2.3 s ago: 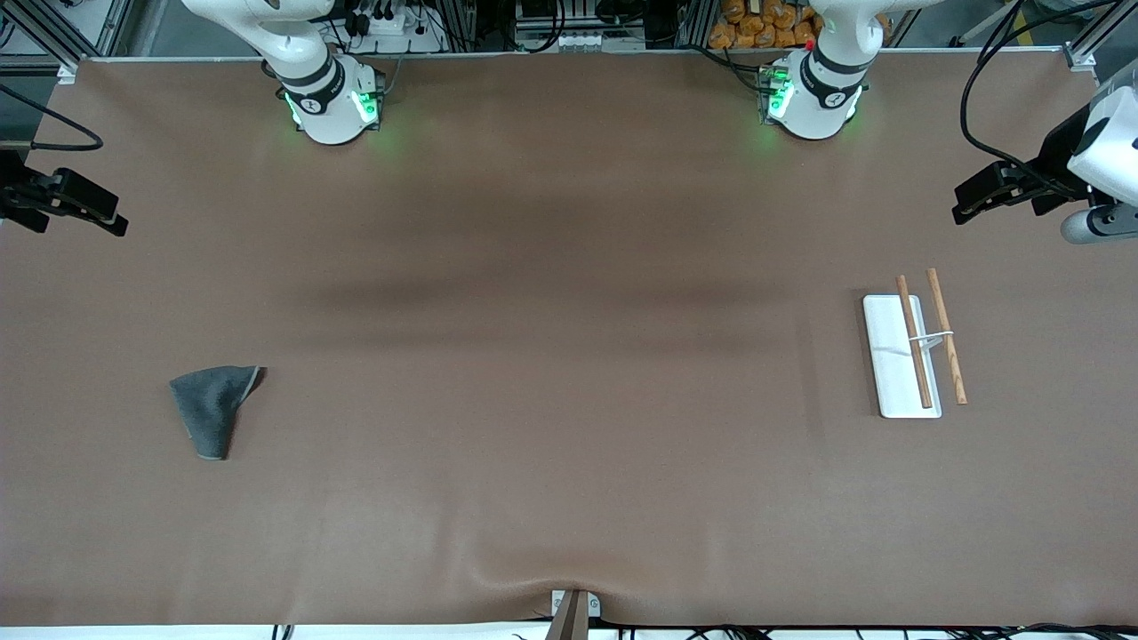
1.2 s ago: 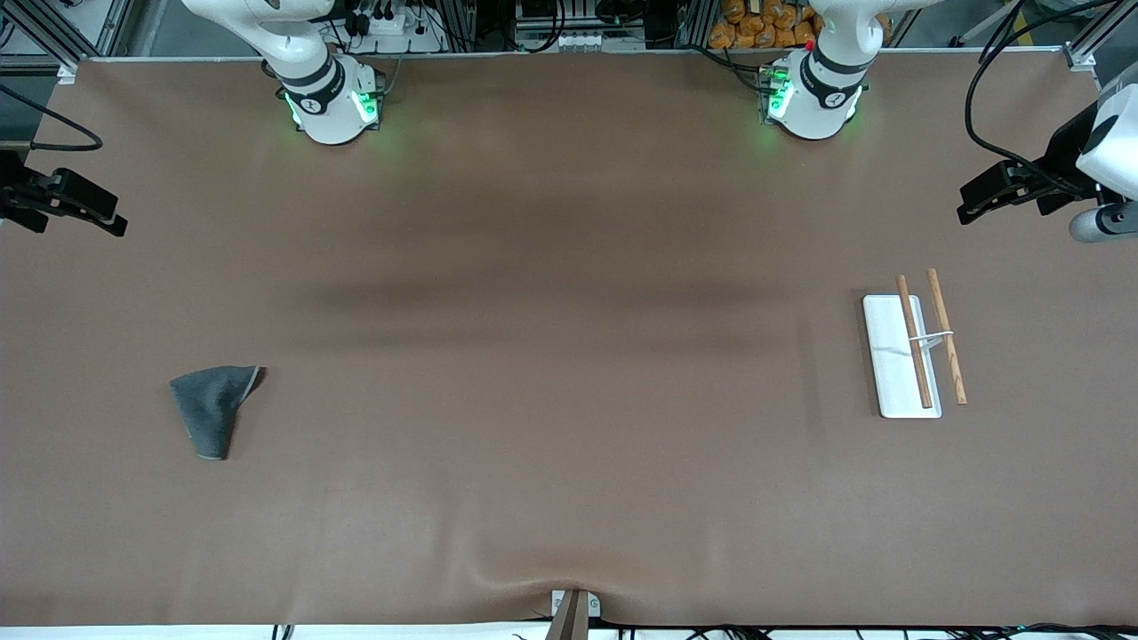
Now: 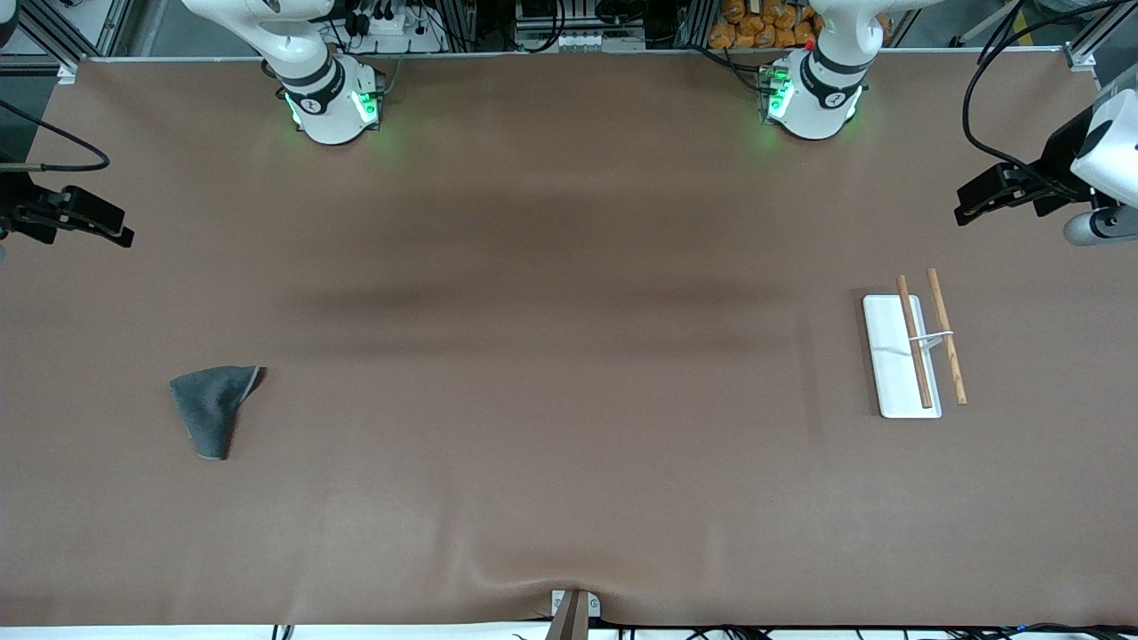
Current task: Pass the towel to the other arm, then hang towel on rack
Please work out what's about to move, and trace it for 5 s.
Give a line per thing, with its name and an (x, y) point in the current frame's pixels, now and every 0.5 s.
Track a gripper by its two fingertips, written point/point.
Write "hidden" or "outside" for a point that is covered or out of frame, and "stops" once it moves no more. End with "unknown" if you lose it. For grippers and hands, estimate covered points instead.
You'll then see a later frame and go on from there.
dark grey towel: (213, 404) (213, 404) (213, 404) (213, 404) (214, 404) (215, 404) (217, 406) (210, 417) (248, 413) (382, 387) (520, 344)
robot's right gripper: (57, 237)/(128, 240) (71, 273)/(138, 278) (116, 346)/(176, 346) (129, 415)/(186, 405) (140, 422)/(193, 412) (170, 411)/(208, 407) (196, 409)/(198, 409) (192, 419)/(193, 419) (229, 410)/(230, 410) (386, 371)/(387, 370) (517, 312)/(517, 310)

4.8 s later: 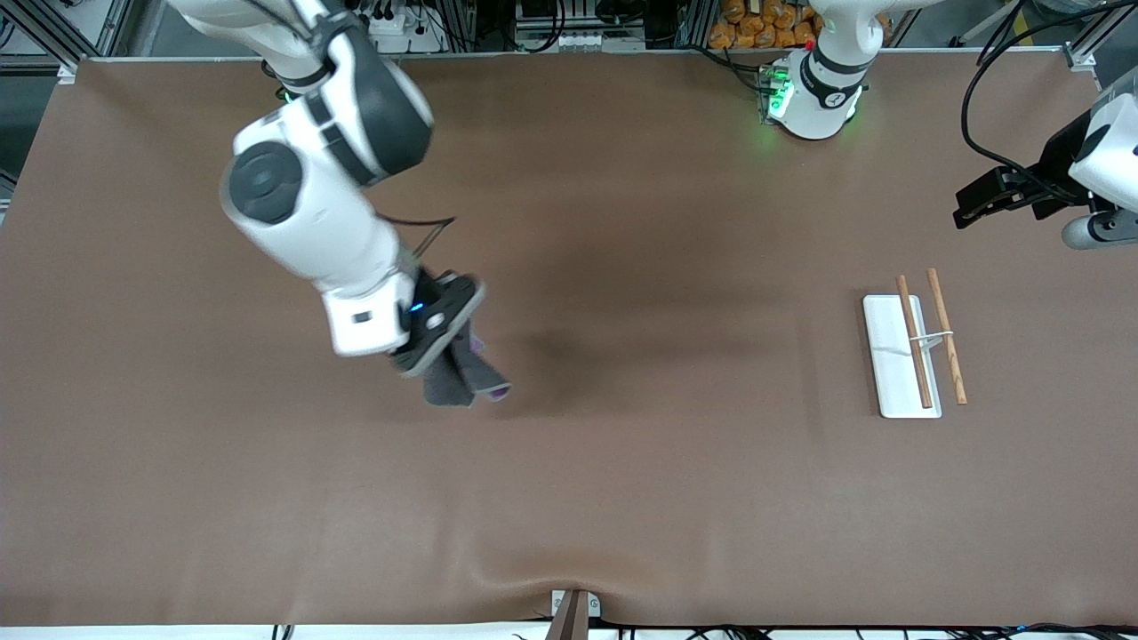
dark grey towel: (461, 372) (570, 315) (623, 282) (632, 278) (633, 279) (633, 279) (633, 279) (633, 279) (633, 279) (641, 281) (731, 307)
robot's left gripper: (960, 222)/(1032, 213) (954, 233)/(1025, 225) (944, 236)/(1015, 228) (878, 250)/(943, 239) (803, 286)/(860, 265) (750, 298)/(790, 256) (724, 294)/(752, 242) (701, 289)/(719, 238) (691, 282)/(699, 256) (690, 271)/(691, 270) (713, 285)/(714, 284)
robot's right gripper: (456, 339)/(457, 338) (578, 273)/(579, 272) (618, 252)/(619, 251) (628, 244)/(628, 243) stops

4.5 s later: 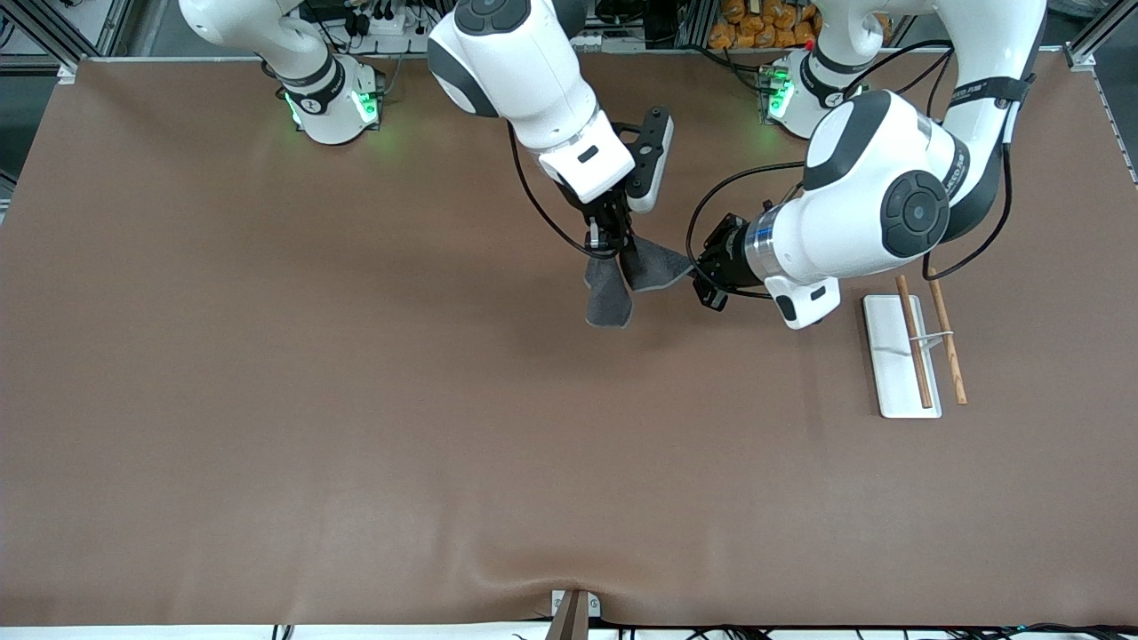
dark grey towel: (633, 279) (723, 305) (813, 331) (810, 322) (902, 333) (909, 320) (920, 321) (931, 322) (922, 324) (913, 327) (912, 327)
robot's left gripper: (690, 271)/(690, 270) (709, 283)/(709, 282) (797, 297)/(798, 296) (867, 296)/(868, 296) (937, 303)/(938, 302) (976, 300)/(977, 299) (1014, 298)/(1014, 298) (1032, 309)/(1035, 309) (1030, 311)/(1058, 311) (1059, 317)/(1106, 321) (1064, 305)/(1123, 302)
robot's right gripper: (631, 248)/(631, 246) (631, 248)/(631, 247) (628, 263)/(635, 236) (584, 293)/(603, 238) (404, 330)/(441, 276) (220, 318)/(271, 272) (90, 223)/(159, 203) (46, 204)/(119, 209) (29, 207)/(105, 210) (46, 215)/(120, 218) (55, 222)/(128, 225)

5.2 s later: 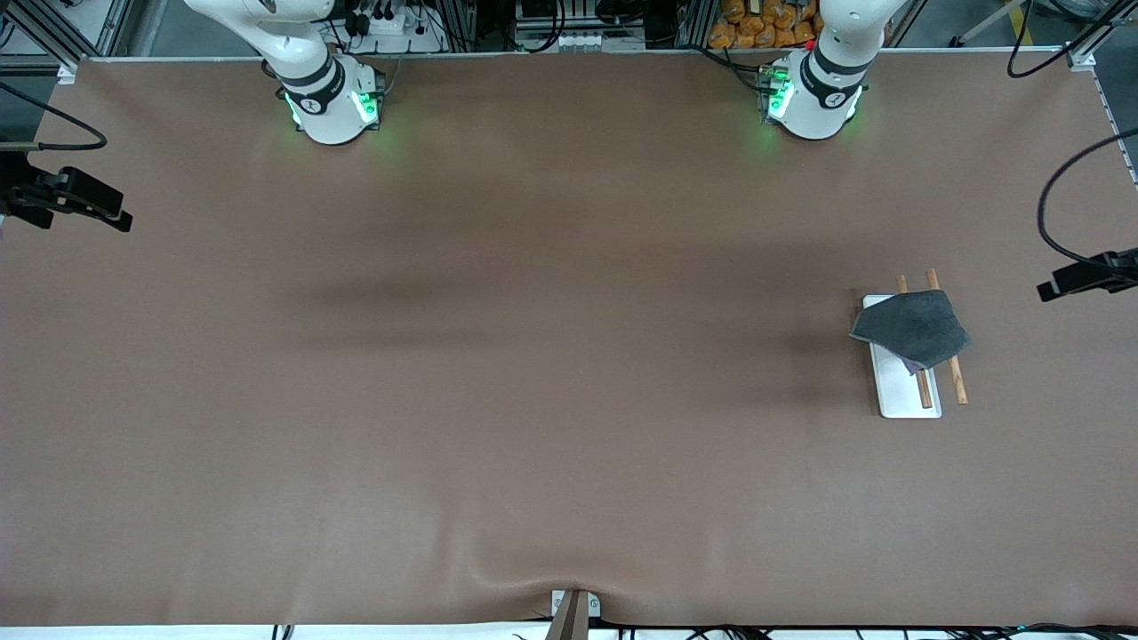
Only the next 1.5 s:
robot's left gripper: (1045, 295)/(1106, 287) (1039, 288)/(1109, 280) (1011, 277)/(1084, 273) (986, 248)/(1064, 242)

